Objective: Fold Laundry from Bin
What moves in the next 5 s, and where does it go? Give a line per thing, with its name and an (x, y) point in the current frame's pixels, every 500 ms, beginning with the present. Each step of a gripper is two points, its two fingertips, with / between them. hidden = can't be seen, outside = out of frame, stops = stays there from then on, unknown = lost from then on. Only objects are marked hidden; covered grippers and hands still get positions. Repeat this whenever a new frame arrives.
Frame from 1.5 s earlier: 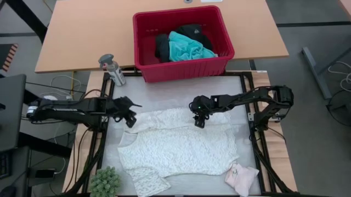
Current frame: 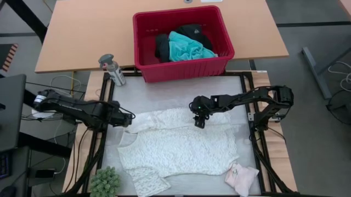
robot's left gripper: (118, 120)/(123, 120) (123, 122)/(128, 121) (126, 123)/(131, 122) (130, 122)/(130, 121) (130, 119)/(130, 119) (131, 116)/(131, 116) (126, 110)/(126, 110) (125, 112)/(125, 112) (124, 108)/(124, 108) (123, 113)/(123, 113) (125, 115)/(127, 115)
robot's right gripper: (193, 119)/(194, 112) (193, 119)/(194, 112) (193, 119)/(194, 112) (193, 119)/(194, 112) (193, 114)/(193, 114) (199, 116)/(199, 116) (201, 116)/(201, 116) (201, 116)/(201, 116) stops

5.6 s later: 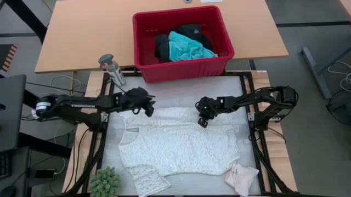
robot's left gripper: (153, 99)/(155, 101) (152, 105)/(154, 111) (151, 108)/(153, 114) (152, 111)/(153, 116) (154, 114)/(154, 114) (144, 123)/(144, 123) (141, 124)/(141, 124) (141, 123)/(141, 123) (139, 121)/(139, 121) stops
robot's right gripper: (201, 116)/(202, 115) (201, 116)/(202, 115) (201, 116)/(202, 115) (201, 116)/(201, 115) (201, 116)/(201, 115) (201, 116)/(201, 115) (193, 115)/(193, 114) (161, 125)/(163, 118) (151, 132)/(152, 127) stops

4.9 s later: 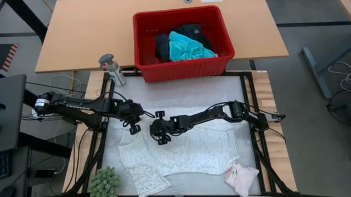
robot's left gripper: (141, 120)/(141, 120) (142, 120)/(142, 120) (143, 119)/(143, 119) (143, 119)/(143, 119) (142, 117)/(142, 117) (138, 120)/(138, 120) (140, 123)/(140, 123) (139, 126)/(139, 126) (139, 131)/(139, 131) (137, 127)/(137, 127) (139, 123)/(139, 123)
robot's right gripper: (153, 130)/(152, 126) (153, 129)/(152, 125) (152, 131)/(152, 127) (154, 129)/(154, 129) (151, 127)/(151, 127) (156, 131)/(156, 131) (158, 132)/(158, 132) (158, 131)/(158, 131) (162, 131)/(162, 131) (163, 130)/(163, 130) (165, 122)/(165, 121)

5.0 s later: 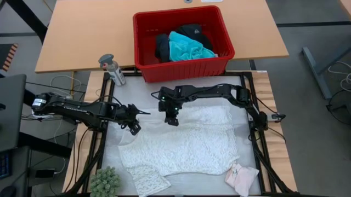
robot's left gripper: (139, 123)/(139, 123) (137, 115)/(137, 115) (137, 116)/(137, 117) (134, 119)/(137, 122) (143, 116)/(145, 119) (142, 124)/(143, 126) stops
robot's right gripper: (165, 122)/(165, 121) (164, 116)/(164, 115) (164, 114)/(164, 112) (164, 114)/(165, 110) (164, 113)/(164, 108) (160, 114)/(160, 109) (154, 120)/(154, 119) (152, 120)/(152, 120) (151, 121)/(151, 121) (152, 114)/(152, 114) (147, 111)/(147, 111)

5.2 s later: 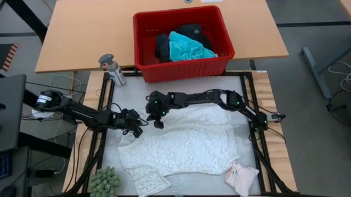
robot's left gripper: (141, 122)/(141, 124) (141, 122)/(141, 124) (141, 122)/(141, 124) (141, 122)/(142, 123) (141, 122)/(142, 124) (141, 123)/(141, 124) (141, 122)/(141, 124) (141, 122)/(142, 124) (141, 121)/(143, 127) (152, 129)/(150, 138) (142, 155)/(138, 165)
robot's right gripper: (147, 119)/(147, 119) (147, 118)/(147, 118) (149, 108)/(149, 108) (146, 117)/(146, 117) (147, 110)/(147, 110) (148, 108)/(148, 108) (158, 115)/(158, 115) (159, 111)/(159, 110) (167, 101)/(167, 100) (206, 126)/(205, 124) (225, 163)/(224, 154)

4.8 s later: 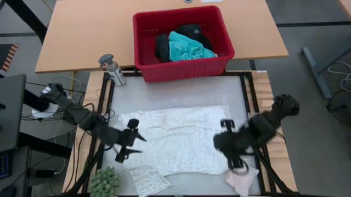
robot's left gripper: (147, 142)/(143, 152) (138, 172)/(132, 181) (140, 181)/(134, 188) (142, 181)/(136, 188) (139, 179)/(132, 185) (140, 179)/(134, 183) (140, 180)/(135, 184) (138, 182)/(137, 182) (140, 175)/(140, 175) stops
robot's right gripper: (220, 151)/(219, 145) (222, 175)/(222, 166) (219, 179)/(218, 170) (224, 183)/(223, 174) (223, 182)/(223, 173) (222, 181)/(222, 172) (223, 179)/(224, 171) (224, 176)/(224, 173) (222, 180)/(222, 179) (224, 178)/(225, 170) (225, 178)/(225, 172)

